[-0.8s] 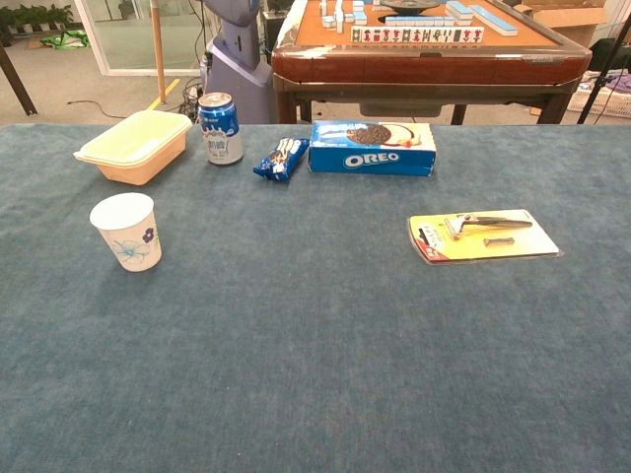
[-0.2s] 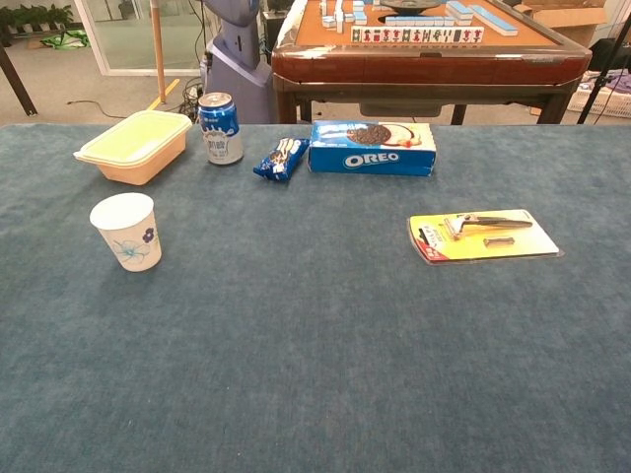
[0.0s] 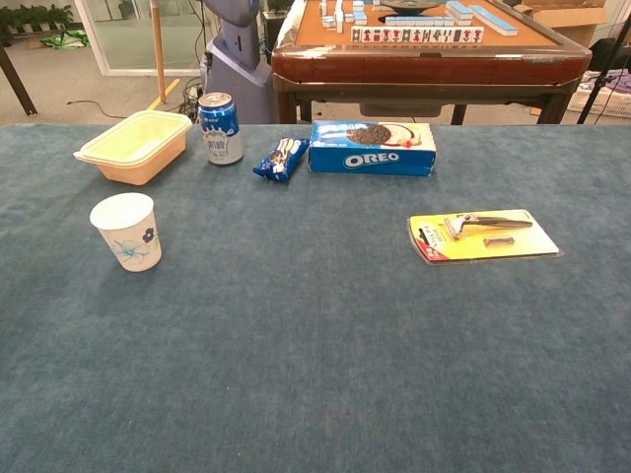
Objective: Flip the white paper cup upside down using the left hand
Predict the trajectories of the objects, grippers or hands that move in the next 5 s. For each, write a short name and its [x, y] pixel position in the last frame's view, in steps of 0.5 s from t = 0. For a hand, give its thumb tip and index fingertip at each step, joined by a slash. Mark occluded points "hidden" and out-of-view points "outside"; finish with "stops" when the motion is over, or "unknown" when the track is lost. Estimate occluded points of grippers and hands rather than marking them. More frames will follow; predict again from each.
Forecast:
white paper cup with flower print: [128, 232] [128, 232] [128, 232] [128, 232] [126, 232] [139, 223] [170, 220] [178, 230] [153, 242] stops
left robot hand: outside [43, 203]/[96, 136] [81, 231]/[128, 170] [99, 235]/[143, 182] [108, 237]/[143, 193] [122, 226]/[147, 185] [150, 224]/[169, 183] [154, 233]/[178, 184] [125, 241]/[168, 179] [139, 243]/[183, 196] [156, 259]/[197, 213]

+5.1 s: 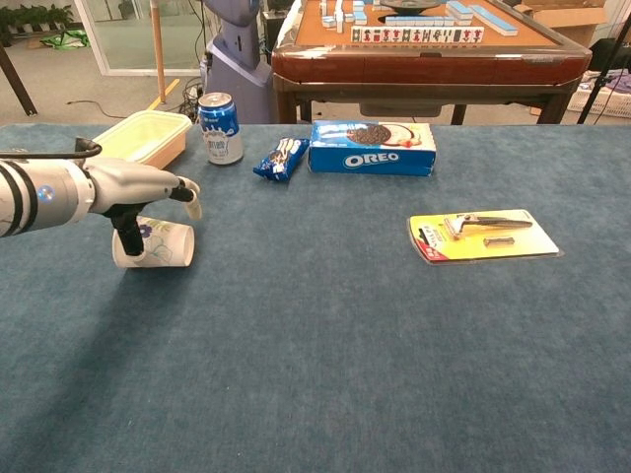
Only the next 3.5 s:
white paper cup with flower print: [153, 242] [150, 244] [148, 246] [161, 229] [194, 206] [193, 229] [187, 236] [187, 236]
left robot hand: [155, 261]/[196, 217] [158, 277]/[191, 236] [160, 265]/[184, 233] [173, 243]/[191, 210] [204, 203]/[213, 169] [196, 224]/[211, 193] [173, 219]/[190, 158] [65, 197]/[86, 121]

